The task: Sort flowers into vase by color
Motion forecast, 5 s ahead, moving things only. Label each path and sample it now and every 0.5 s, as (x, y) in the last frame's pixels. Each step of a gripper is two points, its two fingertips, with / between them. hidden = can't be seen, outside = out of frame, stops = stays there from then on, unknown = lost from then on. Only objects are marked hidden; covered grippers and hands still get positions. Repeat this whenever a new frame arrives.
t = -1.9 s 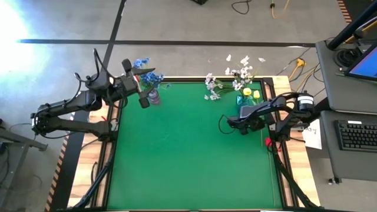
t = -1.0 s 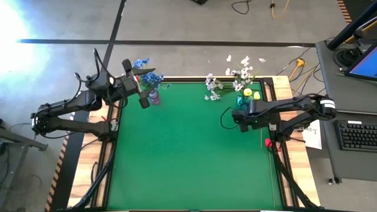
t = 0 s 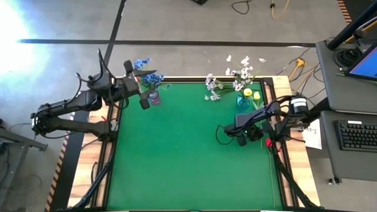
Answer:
yellow tulip: (259, 115) (259, 115) (259, 115) (259, 115) (259, 115) (255, 115) (253, 115) (252, 115) (252, 115) (252, 116) (250, 122)
robot's right gripper: (259, 139)/(259, 139) (264, 137)/(264, 137) (252, 137)/(252, 137) (261, 138)/(261, 138) (263, 143)/(263, 143) (255, 144)/(255, 144) (256, 133)/(256, 133) (254, 119)/(254, 119) (250, 119)/(256, 119) (253, 120)/(254, 120) (251, 127)/(251, 127)

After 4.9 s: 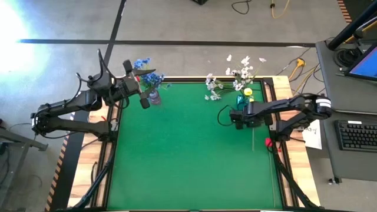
yellow tulip: (252, 120) (243, 133) (236, 144) (236, 144) (235, 143) (239, 127) (246, 101) (252, 78) (247, 78) (242, 80) (240, 83)
robot's left gripper: (156, 71)/(161, 82) (156, 70)/(161, 81) (156, 70)/(161, 82) (156, 70)/(161, 81) (158, 71)/(163, 82) (160, 73)/(164, 84) (167, 85)/(168, 96) (171, 84)/(173, 95) (171, 83)/(173, 94) (169, 80)/(172, 91) (170, 80)/(172, 91)
robot's right gripper: (253, 125)/(254, 125) (239, 140)/(240, 140) (240, 145)/(245, 144) (234, 141)/(239, 138) (234, 142)/(236, 140) (224, 133)/(224, 132) (224, 91)/(224, 90) (252, 74)/(252, 73) (249, 71)/(249, 71) (240, 75)/(242, 74) (238, 76)/(244, 75)

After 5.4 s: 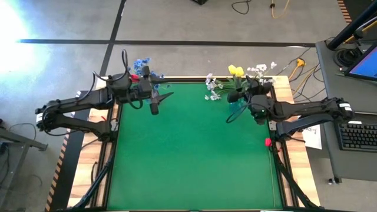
red tulip: (271, 168) (271, 168) (271, 168) (271, 168) (271, 168) (271, 168) (271, 168) (271, 168) (271, 168) (271, 168) (265, 164)
robot's right gripper: (236, 78)/(245, 76) (229, 81)/(239, 77) (217, 136)/(221, 130) (254, 146)/(260, 142) (264, 152)/(268, 147) (268, 157)/(270, 152) (269, 157)/(269, 155) (269, 155)/(269, 154) (270, 155)/(270, 154) (272, 150)/(273, 150) (265, 143)/(265, 142)

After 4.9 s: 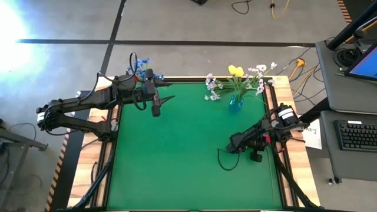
red tulip: (269, 165) (248, 157) (247, 157) (247, 157) (248, 156) (249, 156) (248, 155) (234, 138) (211, 123) (197, 108) (187, 98)
robot's left gripper: (172, 85)/(174, 96) (172, 83)/(175, 94) (171, 81)/(174, 92) (172, 81)/(174, 92) (172, 81)/(174, 92) (172, 82)/(174, 93) (172, 82)/(174, 93) (167, 77)/(171, 87) (171, 88)/(172, 100) (170, 99)/(169, 109) (153, 110)/(153, 118)
robot's right gripper: (268, 144)/(268, 144) (247, 139)/(247, 138) (248, 136)/(250, 135) (250, 143)/(258, 141) (248, 144)/(254, 142) (247, 142)/(254, 140) (244, 141)/(249, 139) (240, 141)/(240, 141) (203, 122)/(203, 122) (196, 103)/(196, 103) (186, 96)/(186, 95)

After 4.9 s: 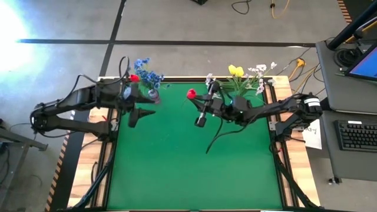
red tulip: (188, 98) (186, 98) (185, 100) (177, 89) (173, 84) stops
robot's left gripper: (155, 103)/(155, 112) (146, 123)/(146, 132) (147, 115)/(151, 122) (144, 102)/(150, 108) (151, 100)/(156, 105) (147, 96)/(153, 101) (148, 100)/(154, 105) (148, 99)/(155, 104) (148, 98)/(156, 104) (143, 96)/(154, 102) (146, 95)/(157, 100)
robot's right gripper: (188, 96)/(188, 96) (185, 95)/(185, 95) (184, 97)/(184, 97) (179, 85)/(179, 84) (172, 78)/(172, 77) stops

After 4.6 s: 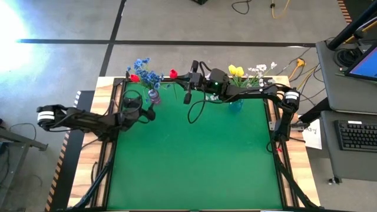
red tulip: (174, 84) (175, 84) (175, 83) (175, 83) (174, 80) (173, 75) (173, 76) (173, 77) (172, 79) (171, 82) (170, 84)
purple vase with flowers: (151, 90) (152, 90) (152, 90) (153, 90) (153, 90) (157, 91) (161, 93) stops
robot's left gripper: (143, 96)/(154, 102) (147, 95)/(158, 100) (150, 94)/(161, 100) (150, 92)/(161, 96) (153, 93)/(161, 97) (156, 95)/(163, 98) (162, 98)/(168, 103) (163, 99)/(169, 104) stops
robot's right gripper: (172, 78)/(172, 78) (172, 79)/(172, 79) (172, 79)/(172, 79) (172, 78)/(172, 78) (173, 76)/(173, 76) (176, 69)/(176, 69) (174, 70)/(175, 70) (175, 70)/(175, 70) (175, 71)/(175, 71) (174, 74)/(174, 74) (172, 77)/(172, 76)

